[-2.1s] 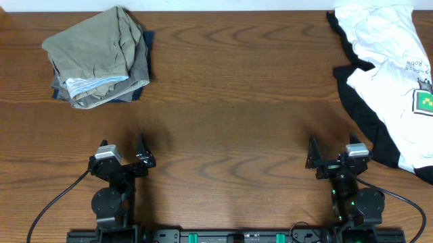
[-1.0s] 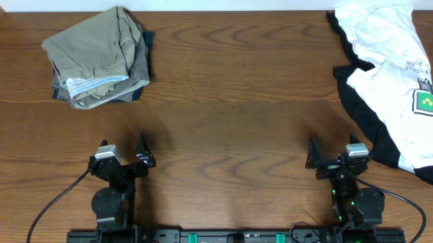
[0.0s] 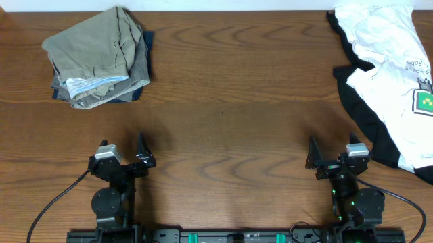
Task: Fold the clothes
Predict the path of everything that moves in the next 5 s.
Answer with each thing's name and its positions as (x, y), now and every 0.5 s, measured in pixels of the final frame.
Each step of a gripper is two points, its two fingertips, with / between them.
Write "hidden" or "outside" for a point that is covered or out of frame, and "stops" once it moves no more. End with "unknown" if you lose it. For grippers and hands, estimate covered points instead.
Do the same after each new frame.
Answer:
robot's left gripper: (107, 140)/(141, 134) (107, 140)/(141, 134) (107, 140)/(141, 134) (107, 140)/(141, 134) (107, 140)/(141, 134) (107, 140)/(141, 134) (107, 141)/(141, 134) (107, 141)/(141, 134) (107, 141)/(141, 134) (107, 140)/(141, 133) (98, 134)/(135, 127)
robot's right gripper: (312, 136)/(349, 133) (312, 136)/(349, 133) (312, 136)/(349, 133) (312, 136)/(349, 133) (312, 136)/(349, 133) (312, 136)/(349, 133) (312, 136)/(349, 133) (312, 136)/(349, 133) (312, 136)/(349, 133) (318, 131)/(357, 129) (331, 116)/(378, 112)

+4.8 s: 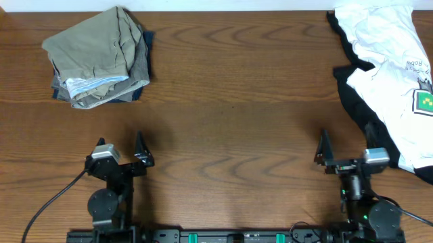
white T-shirt with green print: (395, 78) (395, 78) (395, 78) (395, 78) (395, 78) (395, 78) (395, 78) (374, 76) (340, 72) (303, 71) (257, 84)
robot's left gripper: (103, 138)/(138, 131) (93, 123)/(131, 116) (121, 101)/(154, 97) (156, 95)/(184, 93) (170, 101)/(197, 99) (170, 101)/(198, 99) (171, 101)/(198, 99) (171, 100)/(198, 98) (168, 98)/(195, 96) (123, 77)/(154, 73) (117, 85)/(150, 80)
robot's right gripper: (324, 127)/(367, 123) (330, 89)/(376, 84) (315, 58)/(354, 54) (307, 52)/(342, 47) (348, 65)/(378, 69) (363, 78)/(386, 85) (373, 83)/(373, 83) (385, 69)/(385, 69) (359, 31)/(359, 31) (264, 45)/(264, 45) (240, 39)/(240, 39)

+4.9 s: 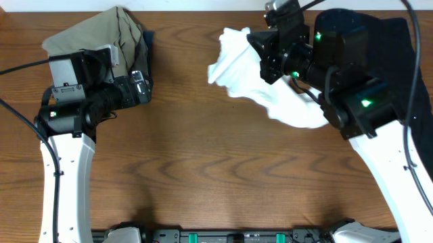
white T-shirt with green print: (267, 78) (216, 108) (281, 113) (276, 97) (273, 96) (273, 97) (273, 97) (273, 97) (273, 97) (273, 96) (267, 98)
robot's left gripper: (118, 85)/(151, 80) (117, 87)/(150, 82) (117, 88)/(150, 83) (119, 89)/(151, 84) (122, 92)/(153, 87) (126, 94)/(156, 88) (126, 93)/(156, 88) (126, 93)/(156, 88) (126, 93)/(156, 88) (126, 92)/(155, 86) (124, 91)/(153, 86)
robot's right gripper: (246, 37)/(246, 37) (258, 39)/(258, 39) (293, 4)/(293, 4) (273, 11)/(273, 11) (279, 30)/(309, 23) (299, 66)/(322, 66) (303, 81)/(322, 81) (310, 79)/(318, 79) (310, 81)/(312, 81) (311, 71)/(311, 71) (282, 58)/(282, 58)

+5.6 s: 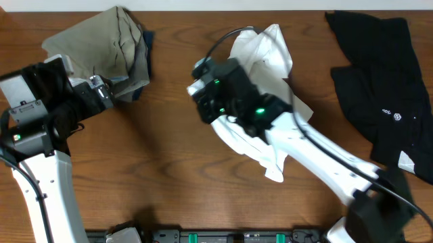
white T-shirt with green print: (258, 101) (254, 104) (250, 106) (248, 108) (248, 108) (248, 108) (248, 108) (248, 108) (249, 108) (245, 106) (242, 105)
robot's left gripper: (78, 96)/(111, 84) (85, 99)/(117, 86) (127, 111)/(157, 103) (147, 123)/(173, 121) (155, 125)/(174, 126) (152, 123)/(172, 126) (161, 122)/(179, 129) (168, 127)/(177, 130) (179, 134)/(180, 134) (165, 114)/(166, 115) (163, 111)/(164, 111)
robot's right gripper: (192, 99)/(192, 99) (168, 124)/(184, 110) (212, 82)/(236, 70) (257, 63)/(282, 58) (265, 62)/(290, 57) (266, 61)/(291, 56) (267, 61)/(292, 56) (267, 61)/(292, 56) (267, 59)/(292, 54) (266, 62)/(289, 55) (265, 70)/(282, 63)

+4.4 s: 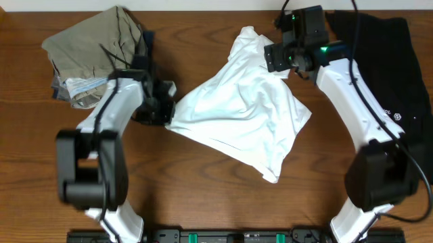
robot's left gripper: (168, 121)/(169, 121) (163, 111)/(164, 111) stops
robot's right gripper: (266, 57)/(291, 50) (264, 64)/(282, 58) (268, 79)/(283, 73) (277, 77)/(290, 71) (272, 80)/(285, 73) (273, 80)/(280, 77) stops

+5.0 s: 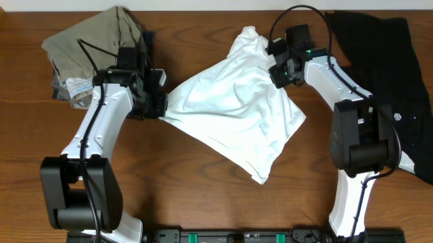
white T-shirt with green print: (240, 105) (240, 105) (234, 102) (219, 93) (247, 87) (279, 102) (278, 121) (269, 130) (254, 153) (231, 187) (251, 147)
robot's left gripper: (160, 111)/(161, 111) (160, 110)/(161, 111) (153, 103)/(154, 103) (119, 66)/(120, 66) (98, 52)/(99, 52) (125, 63)/(126, 63) (125, 71)/(126, 71) (92, 85)/(93, 85) (73, 116)/(74, 116) (38, 134)/(40, 134) (93, 68)/(94, 68)
robot's right gripper: (273, 78)/(279, 75) (276, 78)/(276, 78) (292, 60)/(292, 60) (354, 10)/(354, 10) outside outside outside outside outside outside outside

